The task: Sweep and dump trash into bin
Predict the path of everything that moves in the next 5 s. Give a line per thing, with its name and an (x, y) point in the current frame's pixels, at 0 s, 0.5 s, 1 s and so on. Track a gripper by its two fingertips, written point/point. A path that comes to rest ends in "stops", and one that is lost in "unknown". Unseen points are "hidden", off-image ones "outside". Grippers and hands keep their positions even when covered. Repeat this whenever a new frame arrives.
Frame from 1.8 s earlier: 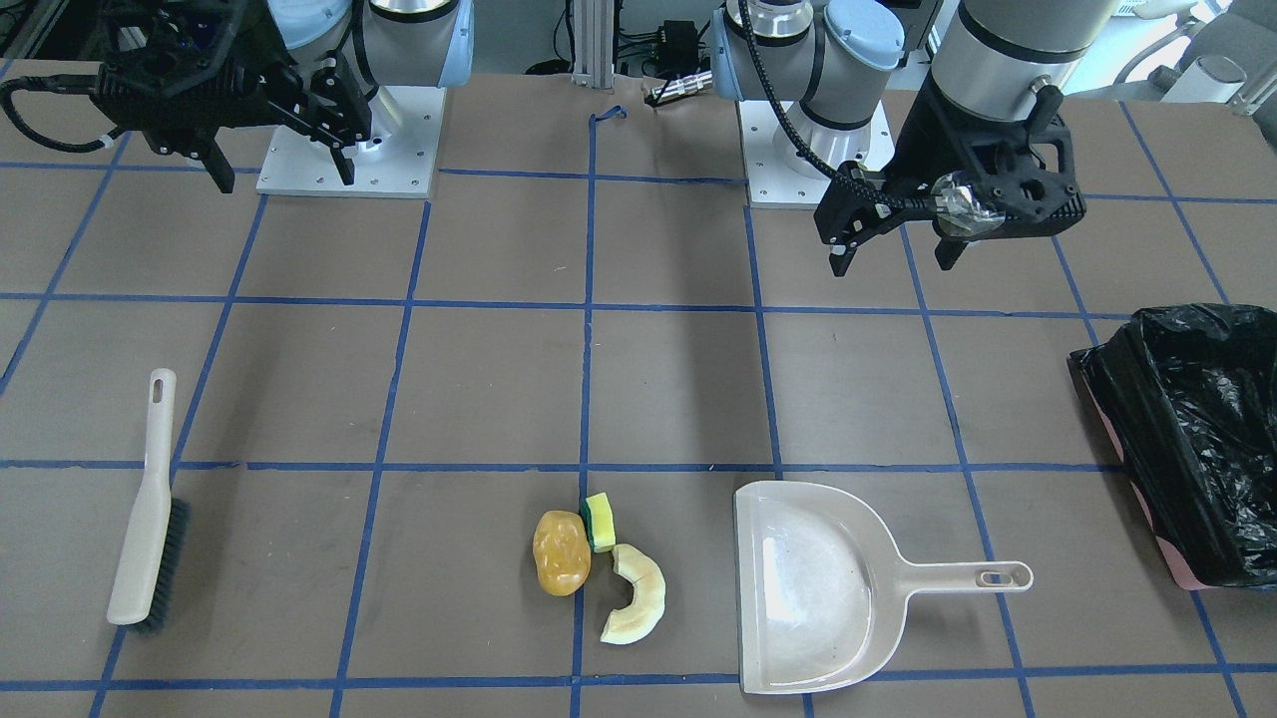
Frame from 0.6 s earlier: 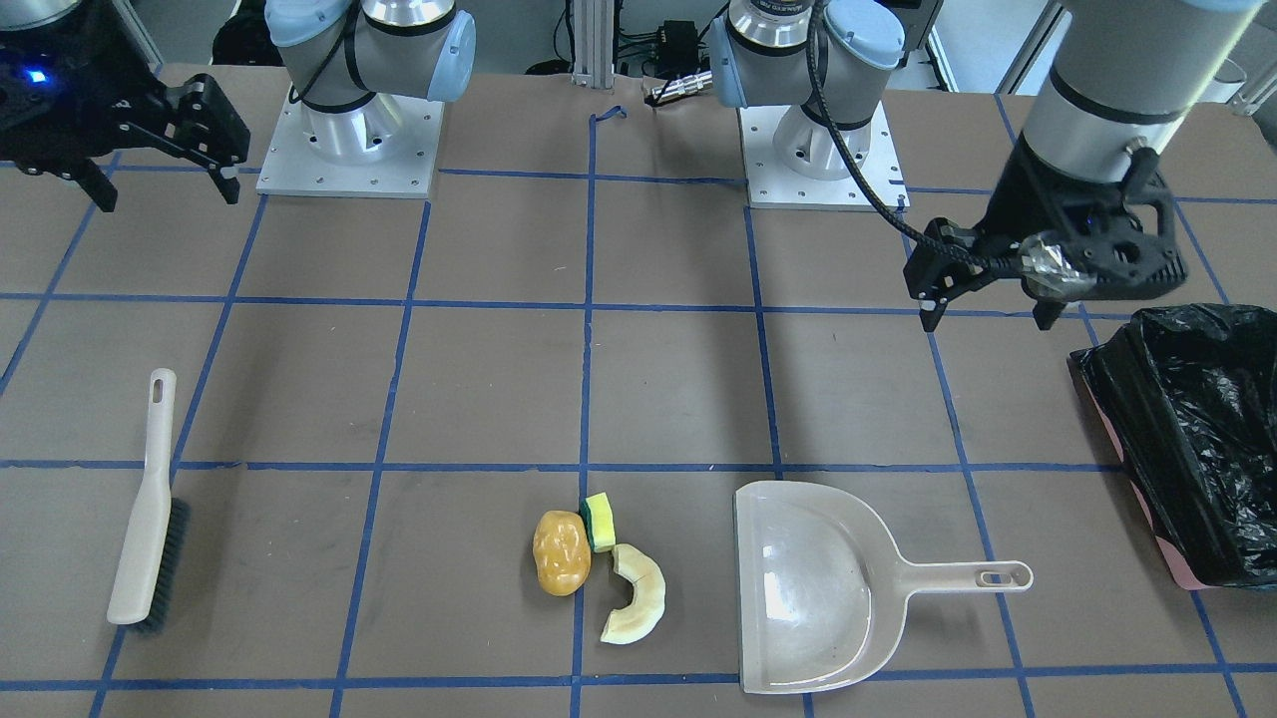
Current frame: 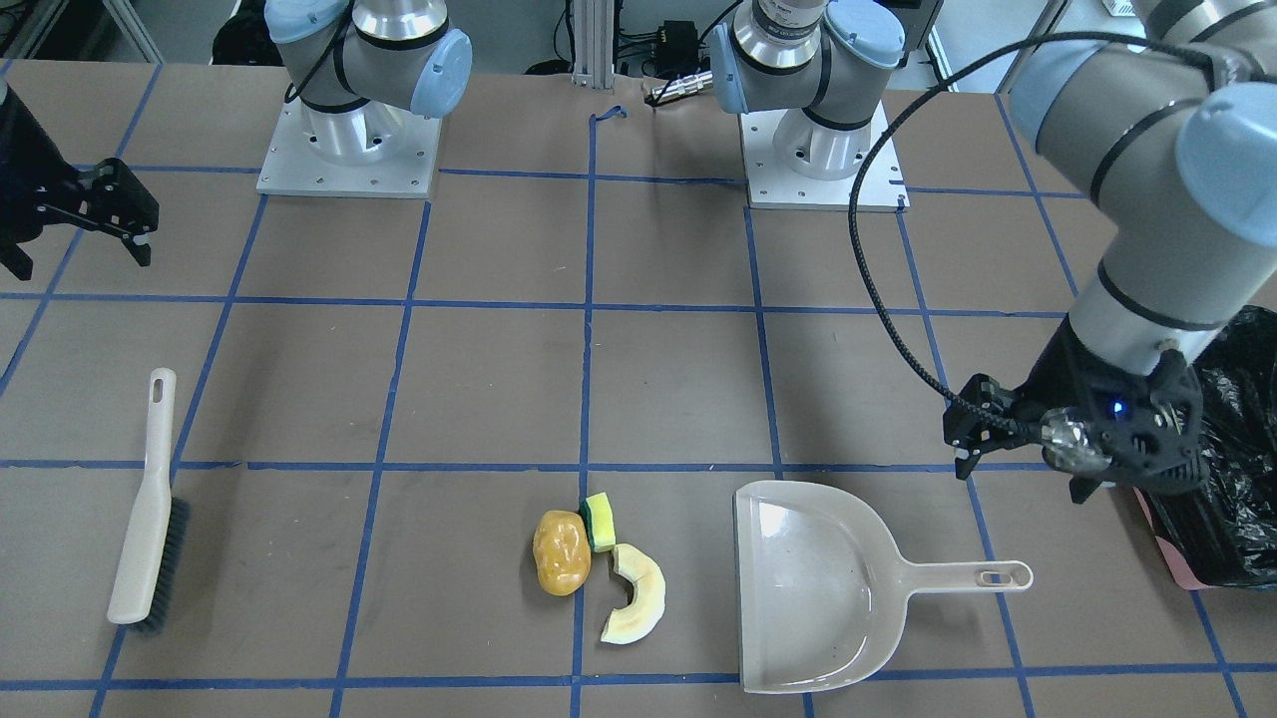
white hand brush: (150, 509) (150, 509) (150, 509) (150, 509) (150, 509) (150, 509) (150, 509) (155, 512) (164, 518) (173, 524) (246, 521)
beige dustpan: (838, 584) (838, 584) (838, 584) (838, 584) (838, 586) (841, 601) (843, 616) (840, 618) (833, 611) (826, 604) (822, 600)
robot's left gripper: (1063, 494)/(959, 472) (1034, 584)/(949, 524) (1030, 627)/(974, 555) (1000, 629)/(955, 551) (988, 618)/(948, 541) (974, 608)/(950, 558) (965, 600)/(952, 571) (965, 604)/(952, 575) (955, 601)/(944, 571) (951, 593)/(941, 563) (946, 589)/(936, 560)
robot's right gripper: (145, 264)/(36, 276) (154, 319)/(56, 338) (165, 367)/(75, 389) (179, 398)/(95, 420) (193, 407)/(113, 427) (197, 411)/(126, 429) (187, 417)/(144, 428) (185, 420)/(142, 430) (177, 423)/(154, 427) (176, 427)/(153, 432) (271, 439)/(248, 441)

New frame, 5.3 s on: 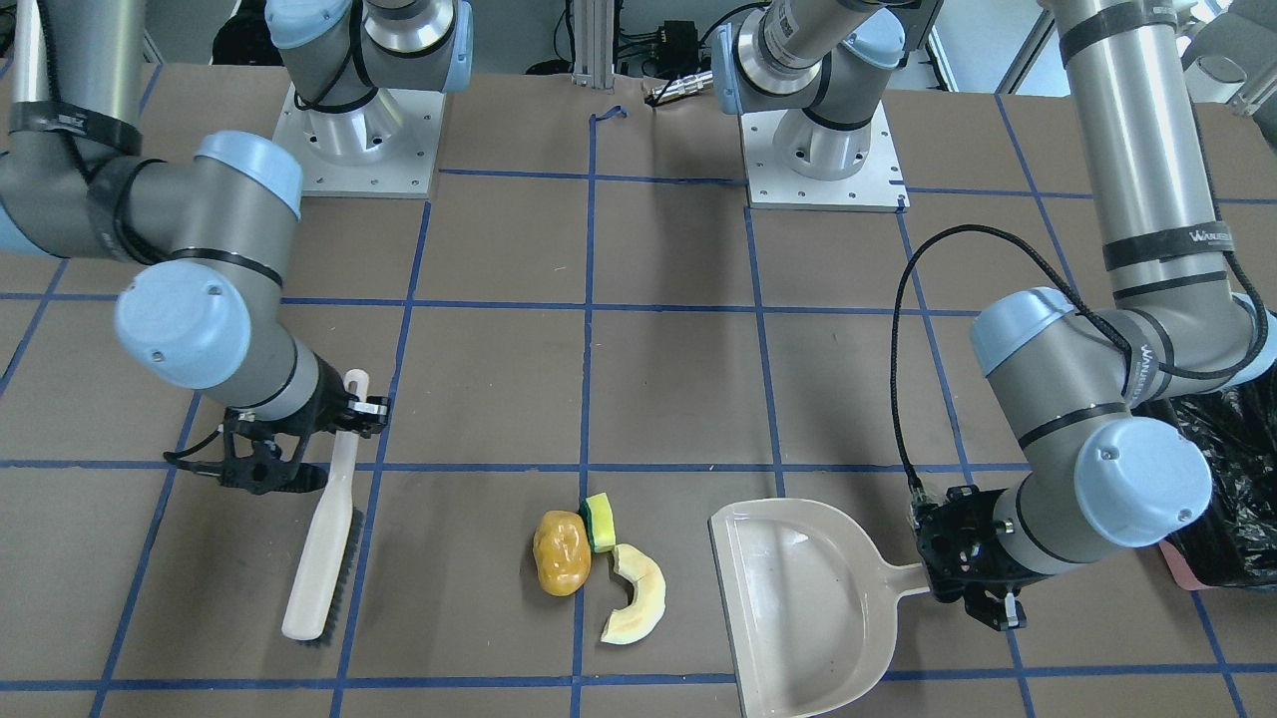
white hand brush: (329, 515) (406, 496) (470, 501) (523, 522) (577, 543) (635, 549) (695, 543) (755, 536) (777, 525) (753, 510) (664, 507)
orange-brown potato: (561, 552) (561, 552) (577, 559) (604, 571) (632, 583) (676, 593) (735, 603) (794, 613) (818, 617) (802, 613) (798, 612)
yellow-green sponge: (599, 521) (599, 521) (608, 522) (623, 524) (637, 526) (658, 528) (684, 530) (710, 533) stops
pale curved melon slice: (636, 594) (636, 594) (645, 598) (659, 605) (674, 611) (699, 624) (733, 642) (767, 660) (785, 671) stops
robot's right gripper: (361, 429)/(339, 428) (464, 410)/(443, 406) (516, 407)/(495, 403) (562, 424)/(541, 419) (621, 445)/(600, 440) (667, 471)/(646, 465) (727, 473)/(706, 469) (785, 453)/(763, 450) (827, 417)/(804, 415) (795, 403)/(772, 400) (715, 388)/(692, 383)

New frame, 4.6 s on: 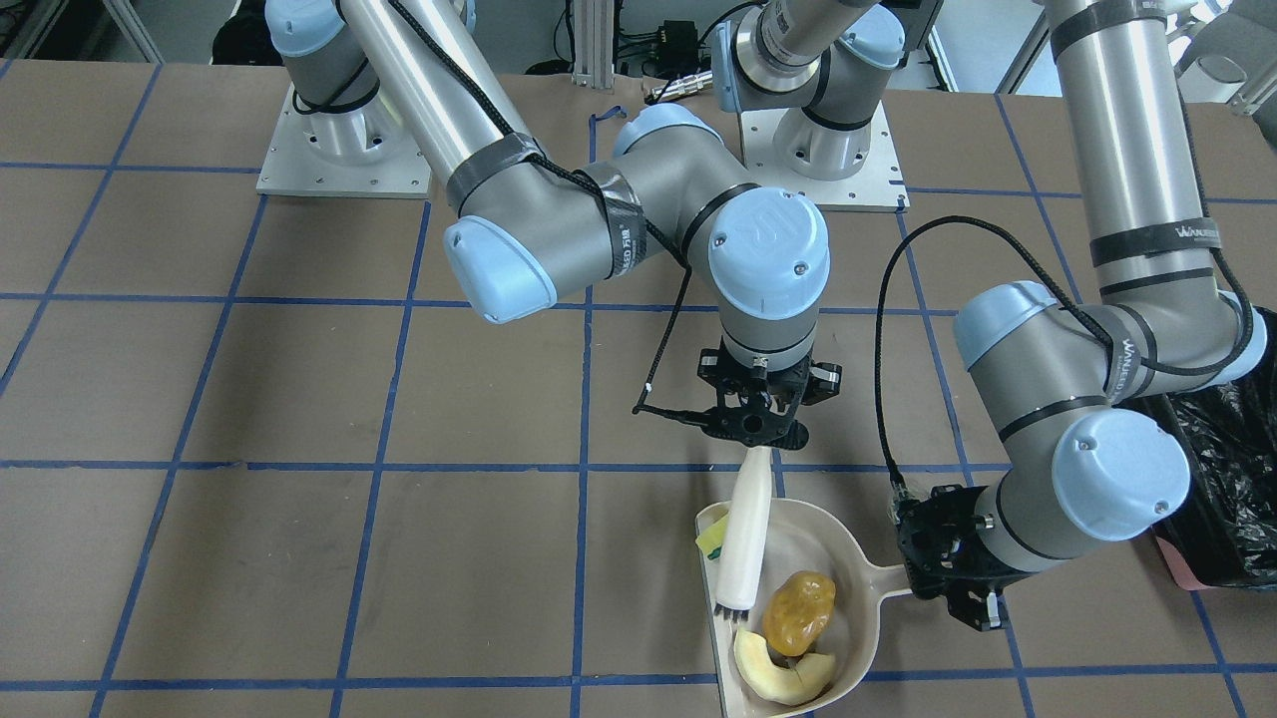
white hand brush: (748, 507) (640, 507) (532, 507) (498, 507) (472, 513) (400, 526) (269, 530) (140, 535) stops
beige dustpan: (808, 600) (808, 600) (808, 600) (821, 606) (870, 600) (983, 562) (1131, 488) (1275, 415) hidden hidden hidden
orange-brown potato: (798, 612) (798, 612) (798, 612) (815, 620) (870, 613) (954, 586) hidden hidden hidden hidden hidden
yellow-green sponge: (718, 534) (718, 534) (718, 534) (733, 548) (793, 554) (932, 528) (1093, 462) (1251, 397) hidden hidden hidden
pale curved melon slice: (782, 672) (782, 672) (782, 672) (799, 682) (854, 678) (975, 634) (1121, 552) (1265, 473) hidden hidden hidden
robot's left gripper: (930, 591)/(921, 561) (929, 591)/(920, 561) (929, 591)/(920, 561) (933, 595)/(923, 565) (981, 591)/(968, 561) (1118, 545)/(1101, 514) outside outside outside outside outside
robot's right gripper: (781, 400)/(758, 397) (691, 388)/(668, 383) (567, 390)/(543, 386) (523, 391)/(500, 389) (514, 393)/(491, 391) (439, 409)/(414, 408) (297, 425)/(271, 424) (191, 442)/(166, 442) (179, 448)/(156, 448) stops

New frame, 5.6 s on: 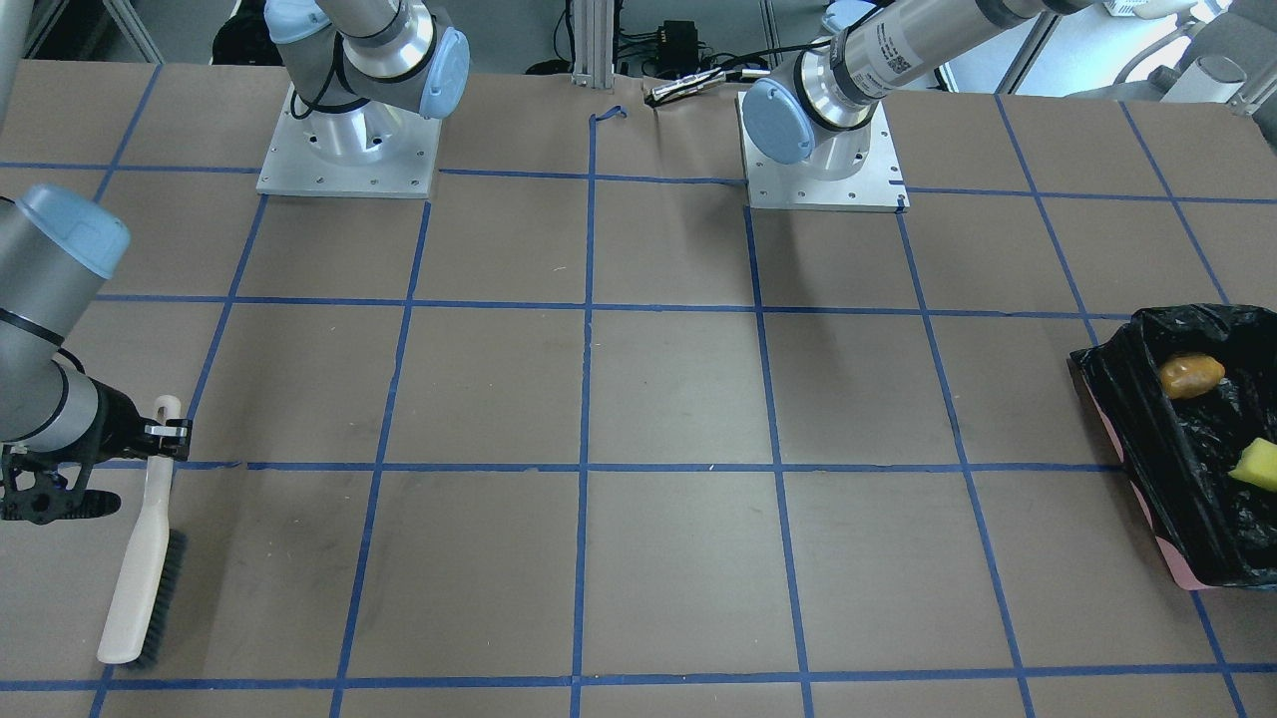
beige dustpan: hidden hidden hidden hidden hidden hidden (1064, 570) (981, 586) (898, 601) (857, 600) (841, 590)
robot's left gripper: outside outside outside outside outside outside (1242, 581)/(1226, 544) (1108, 612)/(1094, 576) (1031, 628)/(1022, 593) (985, 620)/(979, 587) (964, 608)/(959, 577)
robot's right gripper: (185, 452)/(162, 453) (184, 457)/(129, 458) (156, 410)/(63, 409) (189, 355)/(94, 349) (299, 324)/(196, 320) (332, 295)/(228, 288) (339, 289)/(236, 283) (351, 282)/(248, 278) stops

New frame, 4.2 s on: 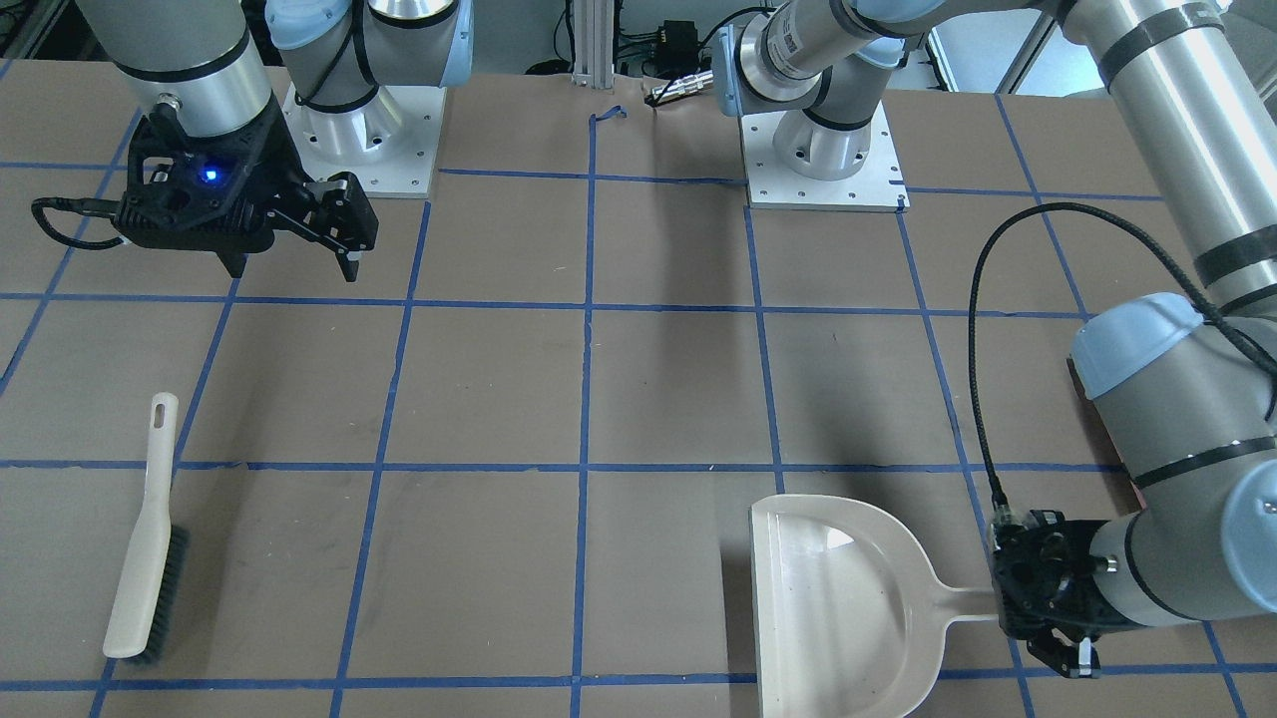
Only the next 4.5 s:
beige dustpan: (866, 606) (851, 596) (836, 587) stops
robot's left gripper: (1009, 623)/(1001, 589) (975, 616)/(970, 584) (961, 601)/(955, 569) (954, 589)/(947, 556) (976, 604)/(946, 532) (995, 575)/(933, 505) (941, 523)/(853, 466) (910, 451)/(815, 419) (932, 363)/(834, 352) (931, 315)/(833, 306)

